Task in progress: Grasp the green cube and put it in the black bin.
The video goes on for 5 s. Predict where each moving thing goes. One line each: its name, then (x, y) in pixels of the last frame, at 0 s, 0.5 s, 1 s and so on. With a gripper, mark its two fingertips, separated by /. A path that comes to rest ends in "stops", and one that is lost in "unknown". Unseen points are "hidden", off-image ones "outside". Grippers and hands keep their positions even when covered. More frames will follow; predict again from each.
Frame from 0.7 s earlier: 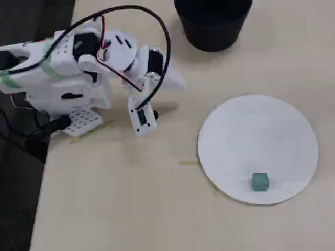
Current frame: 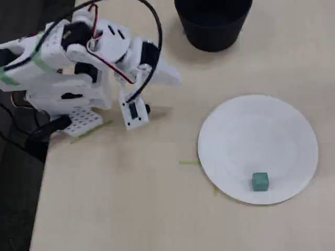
green cube: (260, 181) (260, 181) (260, 181) (260, 181) hidden hidden hidden (255, 180) (254, 180) (252, 180) hidden
white robot gripper: (180, 84)/(180, 78) (201, 105)/(211, 99) (222, 127)/(243, 119) (235, 148)/(262, 140) (237, 163)/(263, 157) (240, 169)/(265, 163) (243, 175)/(267, 170) (245, 179)/(267, 175) (244, 180)/(264, 177) (243, 180)/(261, 178) outside

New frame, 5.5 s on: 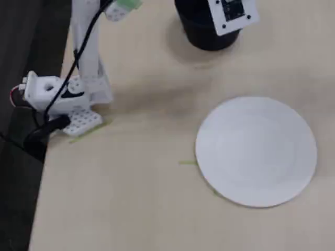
white robot gripper: outside outside outside outside (208, 43)/(209, 37) (178, 73)/(177, 68) (170, 90)/(170, 85) (167, 95)/(167, 90) stops

